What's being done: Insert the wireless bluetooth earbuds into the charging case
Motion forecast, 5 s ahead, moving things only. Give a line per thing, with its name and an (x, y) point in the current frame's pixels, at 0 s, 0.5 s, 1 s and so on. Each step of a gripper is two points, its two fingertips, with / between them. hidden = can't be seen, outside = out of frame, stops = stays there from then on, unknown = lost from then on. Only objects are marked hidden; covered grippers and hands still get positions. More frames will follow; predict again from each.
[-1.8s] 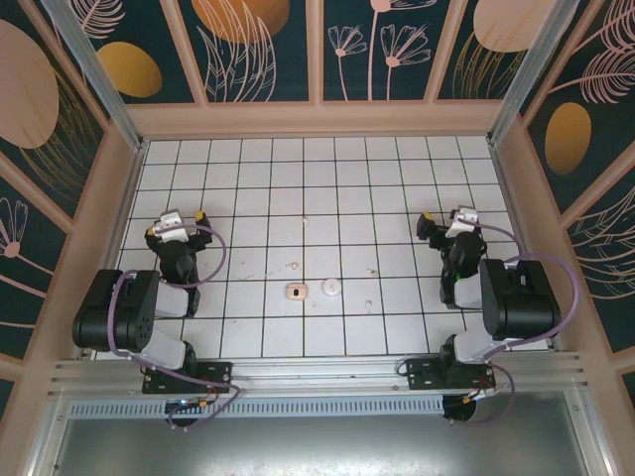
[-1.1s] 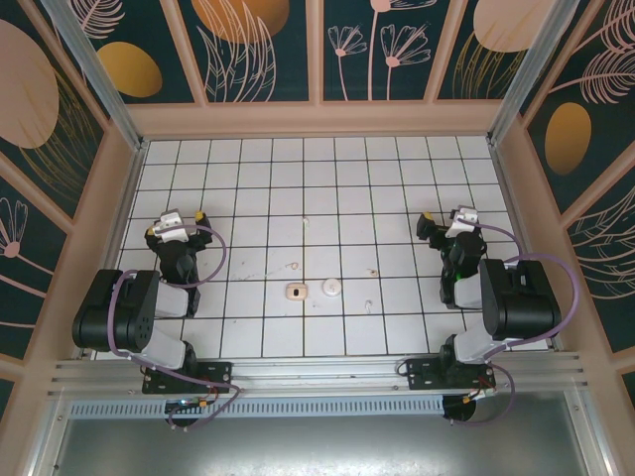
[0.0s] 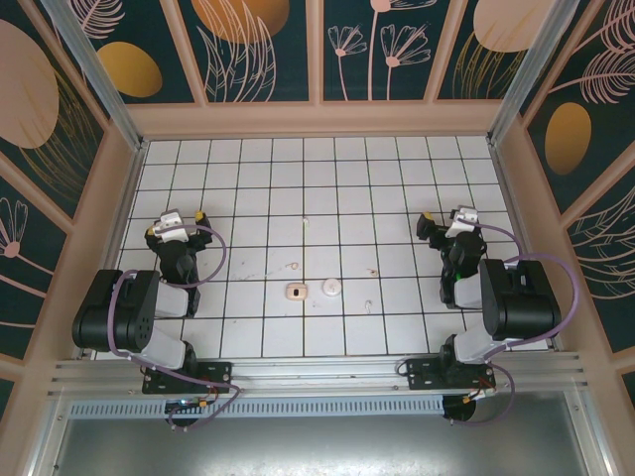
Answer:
white round charging case: (331, 288) (331, 288) (331, 288) (331, 288) (331, 288) (331, 288) (331, 288) (331, 288) (326, 272) (315, 232) (304, 209)
robot's left gripper: (160, 223)/(195, 213) (161, 205)/(197, 196) (188, 188)/(219, 184) (223, 206)/(246, 204) (224, 221)/(245, 218) (224, 227)/(245, 224) (224, 228)/(245, 225) (224, 230)/(245, 227) (229, 230)/(247, 227) (253, 206)/(266, 212) (276, 206)/(286, 218)
robot's right gripper: (429, 213)/(462, 218) (437, 201)/(472, 208) (433, 202)/(466, 211) (390, 226)/(423, 232) (362, 251)/(389, 254) (325, 277)/(349, 279) (324, 286)/(346, 288) (322, 287)/(342, 289) (323, 282)/(338, 284) (316, 219)/(329, 225) (302, 201)/(311, 207)

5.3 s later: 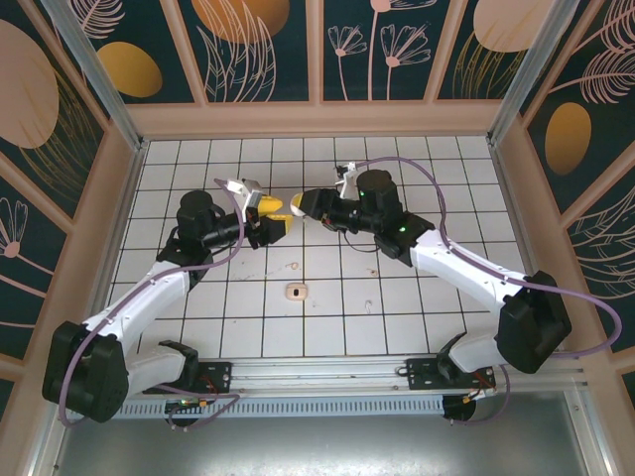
white round charging case: (298, 206) (293, 203) (290, 202) (294, 202) (306, 204) (312, 208) (317, 211) (321, 217) (326, 224) (317, 232) (309, 235)
robot's left gripper: (282, 204)/(292, 217) (284, 201)/(293, 214) (287, 204)/(292, 211) (291, 207)/(293, 210) (302, 205)/(302, 209) (310, 211)/(310, 216) (314, 214)/(314, 218) (316, 203)/(317, 222) (307, 210)/(310, 234) (307, 222)/(309, 243) (308, 226)/(309, 244)
robot's right gripper: (297, 203)/(305, 208) (292, 201)/(300, 207) (288, 203)/(296, 209) (299, 202)/(311, 209) (339, 198)/(346, 191) (330, 216)/(331, 200) (325, 219)/(324, 207) (328, 219)/(328, 212) (340, 223)/(342, 216) (324, 234)/(324, 227) (315, 238)/(315, 231)

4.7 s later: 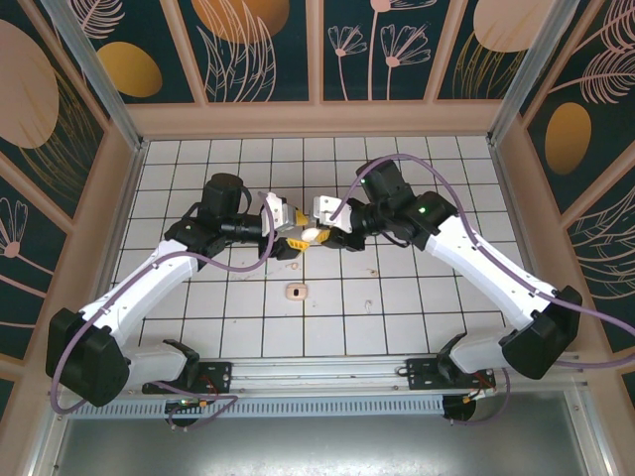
robot's left gripper: (307, 224)/(309, 244) (308, 230)/(309, 243) (308, 236)/(309, 241) (309, 232)/(310, 237) (310, 230)/(311, 235) (312, 237)/(313, 242) (308, 233)/(309, 237) stops
robot's right gripper: (318, 238)/(318, 231) (315, 238)/(315, 230) (316, 237)/(316, 229) (315, 235)/(317, 219) (320, 220)/(323, 205) (328, 212)/(333, 196) (354, 214)/(365, 209) (364, 272)/(377, 274) (364, 296)/(377, 298) (364, 302)/(375, 303) (367, 304)/(374, 305)

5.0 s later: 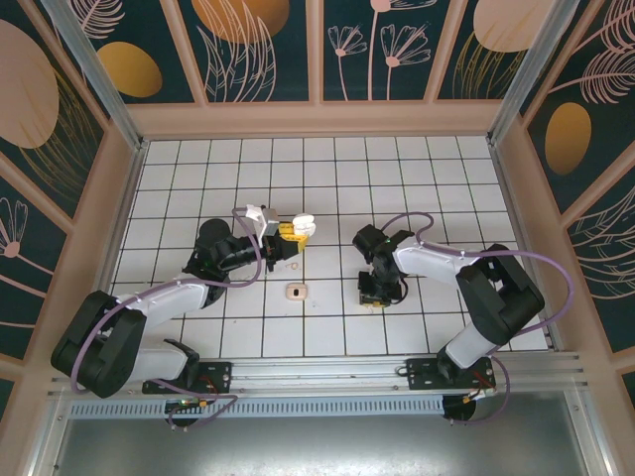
white round charging case: (304, 225) (304, 221) (304, 216) (303, 213) (302, 211) (301, 209) (300, 207) (300, 207) (301, 207) (302, 209) (293, 210)
white earbud: (368, 304) hidden hidden (312, 208) (309, 207) (307, 207) (304, 208) (304, 209) (305, 210) (306, 212) (297, 213)
robot's left gripper: (305, 232)/(306, 236) (304, 225)/(306, 229) (304, 221)/(306, 225) (306, 219)/(308, 223) (306, 218)/(308, 223) (305, 216)/(307, 220) (305, 214)/(307, 219) (305, 213)/(307, 218) (305, 212)/(307, 217) (303, 215)/(305, 220) (302, 217)/(304, 221)
robot's right gripper: (367, 304)/(374, 305) (357, 277)/(362, 278) (351, 215)/(357, 215) (318, 203)/(322, 201) (311, 201)/(316, 200) (310, 203)/(314, 201) (305, 205)/(310, 203) (307, 206)/(313, 203) (310, 204)/(320, 201) (340, 213)/(352, 214) (361, 250)/(375, 253)

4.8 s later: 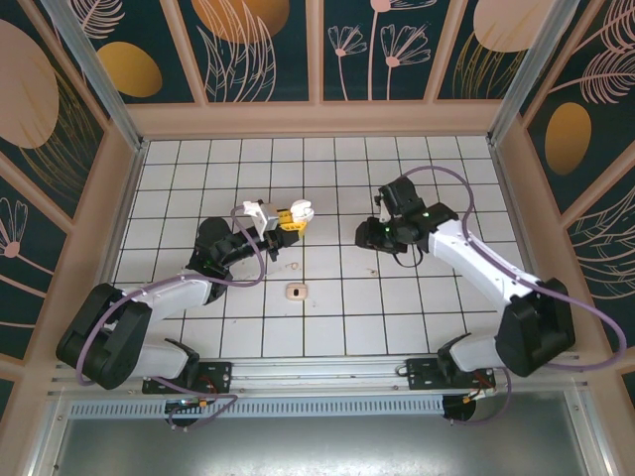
white round charging case: (302, 211) (281, 209) (260, 208) (254, 207) (254, 207) (256, 208) (259, 209) (262, 210) stops
white earbud: (306, 214) (285, 211) (265, 209) (259, 208) (259, 208) (261, 209) (264, 211) (267, 212) stops
white earbud: hidden hidden (306, 220) (306, 220) (306, 220) (316, 235) (334, 260) (352, 286) (358, 296) stops
robot's left gripper: (303, 218)/(305, 222) (297, 219)/(299, 223) (261, 215)/(264, 217) (258, 214)/(261, 216) (258, 214)/(261, 216) (258, 215)/(262, 217) (261, 217)/(264, 219) (265, 217)/(269, 219) stops
robot's right gripper: (360, 241)/(373, 243) (354, 244)/(367, 246) (310, 216)/(321, 216) (299, 217)/(309, 215) (301, 220)/(310, 218) (304, 220)/(308, 218) (324, 243)/(328, 243) (350, 281)/(355, 280) (355, 293)/(364, 292) (358, 284)/(371, 287) (356, 293)/(368, 297)

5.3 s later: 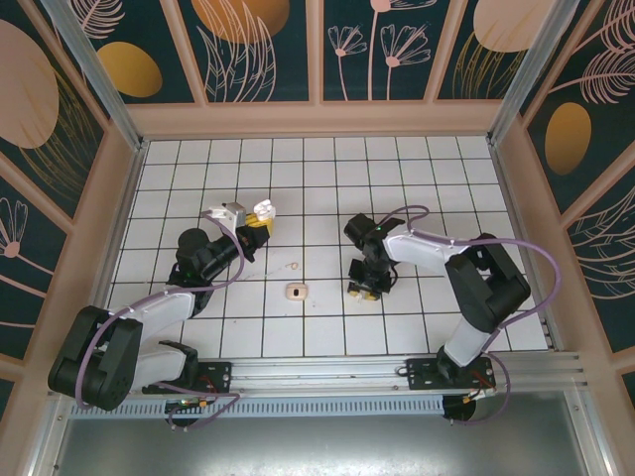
white round charging case: (265, 210) (265, 210) (265, 210) (269, 212) (292, 211) (300, 210) stops
white earbud: (270, 212) (270, 212) (270, 212) (274, 214) (296, 213) (304, 213) hidden hidden hidden hidden hidden
robot's left gripper: (267, 218)/(270, 220) (267, 218)/(270, 220) (267, 218)/(270, 220) (269, 218)/(272, 220) (296, 218)/(298, 221) (301, 217)/(304, 221) stops
robot's right gripper: (356, 294)/(365, 297) (354, 291)/(363, 294) (356, 293)/(363, 295) (354, 280)/(359, 281) (340, 235)/(345, 235) (321, 213)/(326, 212) (305, 201)/(310, 200) (301, 205)/(306, 203) (301, 205)/(306, 203) (300, 206)/(306, 204) (297, 211)/(303, 208)

